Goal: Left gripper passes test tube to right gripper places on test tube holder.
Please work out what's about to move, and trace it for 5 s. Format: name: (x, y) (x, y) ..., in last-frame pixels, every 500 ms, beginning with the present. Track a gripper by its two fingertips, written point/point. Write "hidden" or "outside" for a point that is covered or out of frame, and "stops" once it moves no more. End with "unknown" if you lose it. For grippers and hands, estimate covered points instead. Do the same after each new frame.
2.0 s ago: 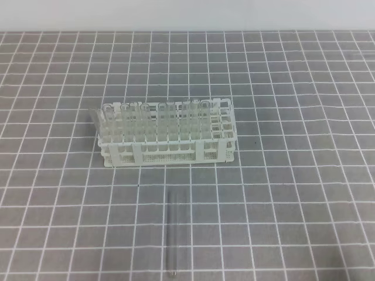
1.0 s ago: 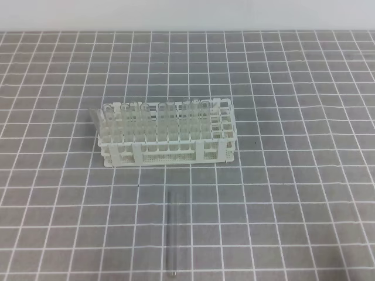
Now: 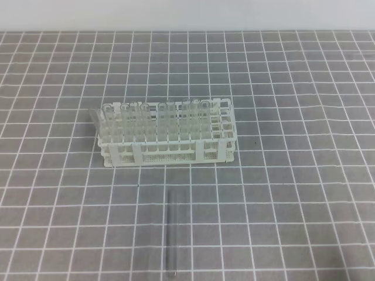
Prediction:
left gripper: outside outside outside outside outside (97, 229)/(62, 234) (196, 237)/(161, 237) (193, 245)/(160, 243) (185, 248)/(155, 244) (176, 249)/(155, 245) (166, 251)/(154, 246)

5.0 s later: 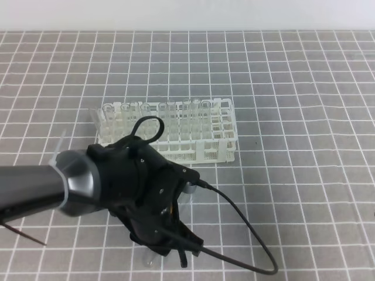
clear glass test tube: (169, 227) (172, 189) (175, 151) (119, 152) (86, 143) (83, 134) (89, 133) (101, 138) (110, 139) (115, 139) (111, 138)
left gripper: (166, 251)/(154, 246) (165, 215)/(153, 211) (163, 179)/(152, 177) (121, 190)/(108, 185) (98, 186)/(83, 180) (98, 177)/(81, 171) (104, 178)/(87, 170) (112, 184)/(97, 175) (115, 186)/(99, 177) stops
right gripper: outside outside (367, 220)/(369, 208) (326, 198)/(328, 186) (262, 156)/(264, 144) (233, 147)/(239, 136) (175, 130)/(196, 114) (108, 110)/(148, 87) (93, 98)/(133, 82) (90, 95)/(127, 83) (86, 90)/(109, 83)

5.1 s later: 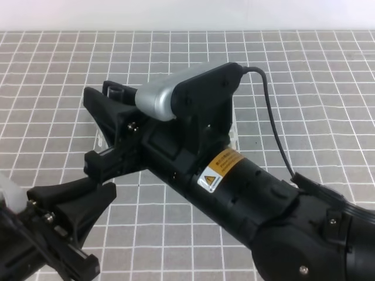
clear glass test tube: (111, 138) (110, 139) (109, 140) (125, 147) (141, 153) (151, 158) (157, 155) (165, 148) (170, 143) (189, 129) (230, 97)
left gripper: (114, 186)/(98, 177) (115, 186)/(99, 178) (116, 187)/(100, 179) (100, 210)/(85, 198) (84, 232)/(70, 218) (73, 250)/(61, 236) (63, 250)/(53, 241) (51, 240)/(40, 232) stops
right gripper: (86, 90)/(106, 83) (84, 91)/(103, 85) (82, 93)/(100, 87) (95, 99)/(112, 91) (107, 104)/(123, 95) (115, 108)/(130, 98) (120, 105)/(136, 95) (131, 99)/(146, 90) (136, 93)/(151, 84) (155, 82)/(170, 72) (213, 49)/(227, 42)

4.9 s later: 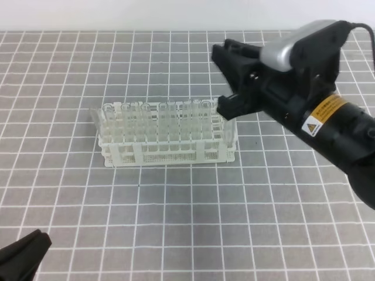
clear glass test tube: (230, 97) (228, 100) (225, 104) (222, 106) (219, 104) (218, 105) (222, 103) (221, 101) (220, 101) (220, 105) (220, 110)
right gripper: (214, 47)/(227, 41) (212, 54)/(224, 48) (210, 61)/(221, 54) (207, 66)/(218, 59) (204, 64)/(215, 58) (203, 64)/(214, 58) (209, 63)/(219, 57) (207, 59)/(217, 54) (206, 60)/(217, 55) (206, 65)/(216, 60) (206, 67)/(217, 61)

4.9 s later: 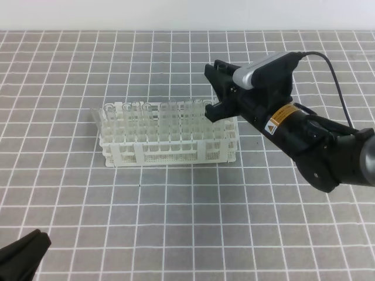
clear glass test tube: (220, 107) (221, 125) stops
left gripper: (50, 239)/(39, 231) (50, 239)/(39, 231) (50, 239)/(39, 231) (48, 238)/(37, 230) (46, 237)/(35, 229) (44, 235)/(32, 228) (43, 235)/(31, 227) (42, 234)/(31, 227) (42, 234)/(30, 227) (42, 234)/(30, 227) (52, 240)/(41, 232)
right gripper: (206, 66)/(217, 61) (204, 69)/(220, 61) (217, 51)/(232, 42) (294, 71)/(306, 59) (349, 124)/(359, 110) (364, 183)/(370, 172) outside outside outside outside outside

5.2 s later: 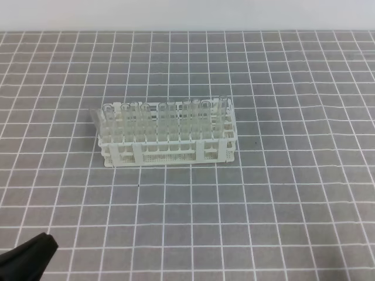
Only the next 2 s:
left gripper: (56, 242)/(45, 234) (68, 256)/(59, 248) (78, 269)/(71, 260) outside outside

